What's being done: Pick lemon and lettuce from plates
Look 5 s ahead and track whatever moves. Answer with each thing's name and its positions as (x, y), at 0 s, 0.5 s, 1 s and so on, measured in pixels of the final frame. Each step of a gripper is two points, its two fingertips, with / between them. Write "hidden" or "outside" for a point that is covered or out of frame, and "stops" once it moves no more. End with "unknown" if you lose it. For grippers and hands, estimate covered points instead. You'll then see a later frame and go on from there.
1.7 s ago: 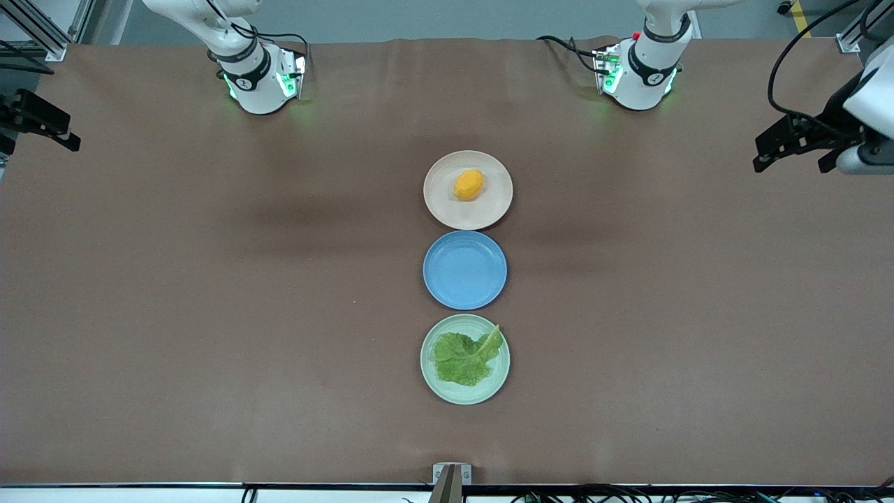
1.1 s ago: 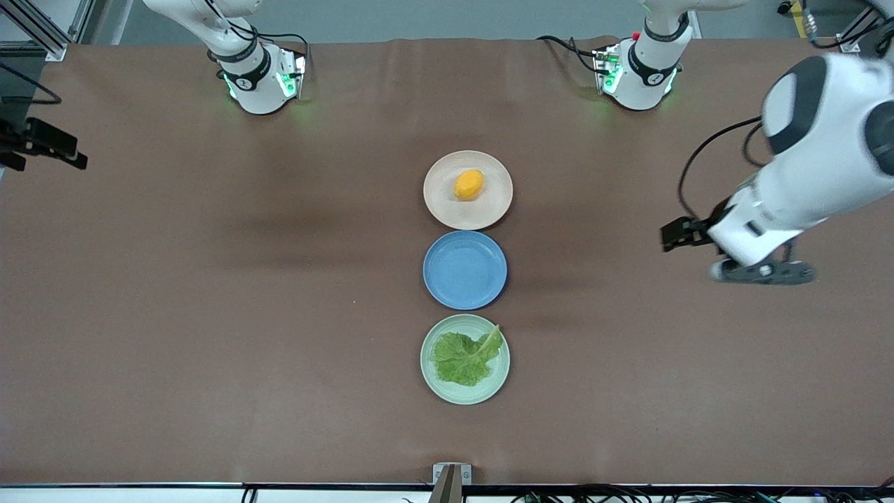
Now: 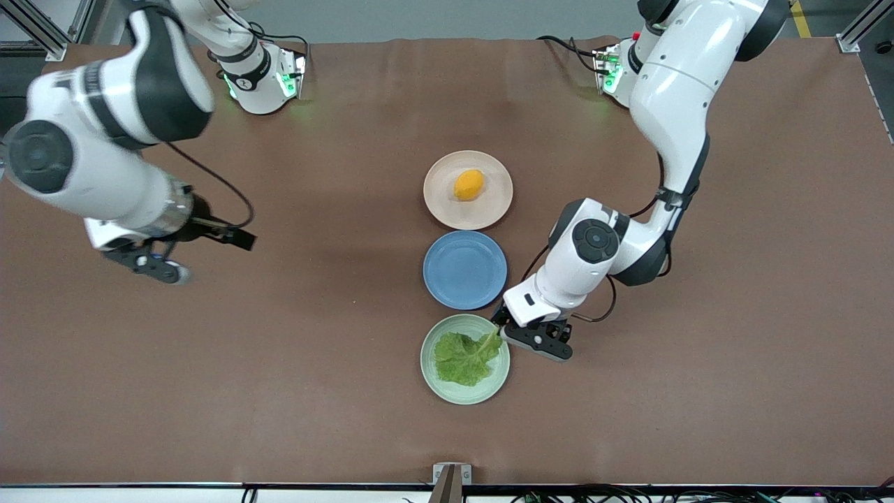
yellow lemon: (469, 184) (469, 184) (469, 184) (469, 184) (469, 184) (470, 189) (435, 225) (354, 272) (272, 304) (246, 307) (244, 299)
green lettuce leaf: (467, 356) (467, 356) (467, 356) (465, 359) (462, 364) (505, 369) (592, 351) (637, 330) (648, 321) stops
robot's left gripper: (501, 332)/(539, 347) (475, 346)/(505, 361) (467, 343)/(490, 356) (473, 347)/(484, 354) (475, 353)/(478, 355) (507, 364)/(510, 366) (615, 342)/(618, 343) (665, 309)/(668, 309) (660, 305)/(674, 306) (681, 303)/(724, 306) (727, 285)/(780, 289)
robot's right gripper: (205, 227)/(248, 243) (330, 203)/(368, 224) (401, 188)/(434, 208) (436, 171)/(465, 191) (453, 173)/(478, 193) (461, 182)/(478, 195) (440, 210)/(459, 223) (333, 281)/(355, 291) (257, 305)/(281, 310) (235, 310)/(258, 313) (235, 300)/(258, 303)

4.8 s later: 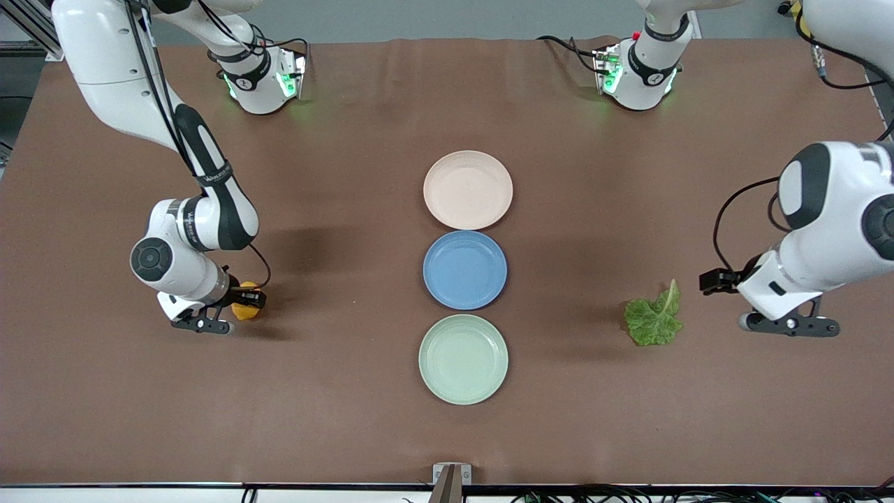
robot's left gripper: (706, 291)/(755, 295) (762, 261)/(822, 263) (788, 204)/(854, 204) (778, 187)/(836, 188) (751, 157)/(809, 158) (737, 149)/(796, 150) (734, 162)/(791, 163) (746, 165)/(806, 164) (751, 167)/(811, 167) (751, 169)/(811, 169) (761, 173)/(821, 171)
robot's right gripper: (236, 301)/(258, 304) (230, 297)/(252, 300) (217, 297)/(252, 301) (167, 296)/(211, 297) (80, 261)/(132, 264) (47, 252)/(104, 251) (43, 228)/(101, 228) (29, 202)/(87, 202) (22, 179)/(80, 179) (13, 167)/(74, 167) (23, 169)/(83, 168)

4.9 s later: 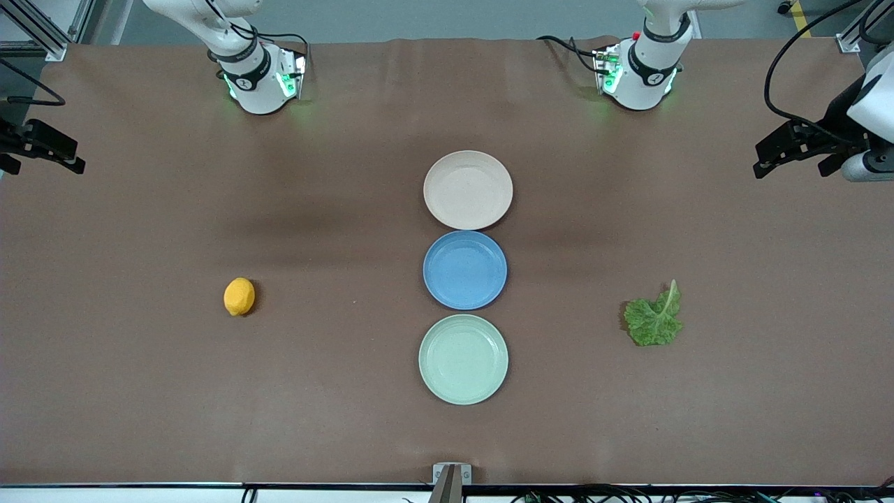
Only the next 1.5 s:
robot's right gripper: (21, 169)/(81, 169) (20, 166)/(81, 165) (13, 147)/(74, 145) (8, 143)/(70, 142)

